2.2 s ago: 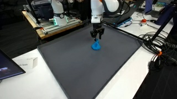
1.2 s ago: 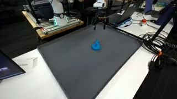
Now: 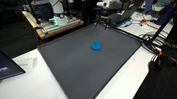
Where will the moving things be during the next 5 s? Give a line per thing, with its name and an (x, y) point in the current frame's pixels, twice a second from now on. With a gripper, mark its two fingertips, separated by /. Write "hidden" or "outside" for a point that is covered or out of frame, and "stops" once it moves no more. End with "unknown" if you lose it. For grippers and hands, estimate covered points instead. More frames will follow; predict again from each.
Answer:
gripper: (96, 27)/(105, 29) (96, 29)/(104, 31) (99, 28)/(107, 30) (100, 29)/(108, 30) (99, 30)/(108, 32) (98, 31)/(107, 33) (96, 31)/(106, 33) (96, 29)/(105, 32) (95, 29)/(104, 31) (91, 32)/(100, 33) (90, 32)/(99, 33)

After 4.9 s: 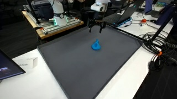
gripper: (90, 32)/(99, 33) (90, 34)/(98, 33) (89, 36)/(97, 34) (89, 38)/(97, 34) (90, 39)/(98, 34) (93, 39)/(100, 33) (92, 42)/(99, 36) (89, 45)/(95, 39) (87, 41)/(93, 33) (87, 37)/(92, 30) (88, 34)/(93, 28)

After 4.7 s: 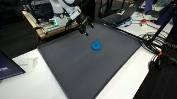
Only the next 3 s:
gripper: (88, 36)/(93, 29) (87, 33)/(93, 27) (87, 30)/(93, 25) (88, 25)/(94, 22) (87, 21)/(93, 19) (83, 17)/(91, 17) unknown

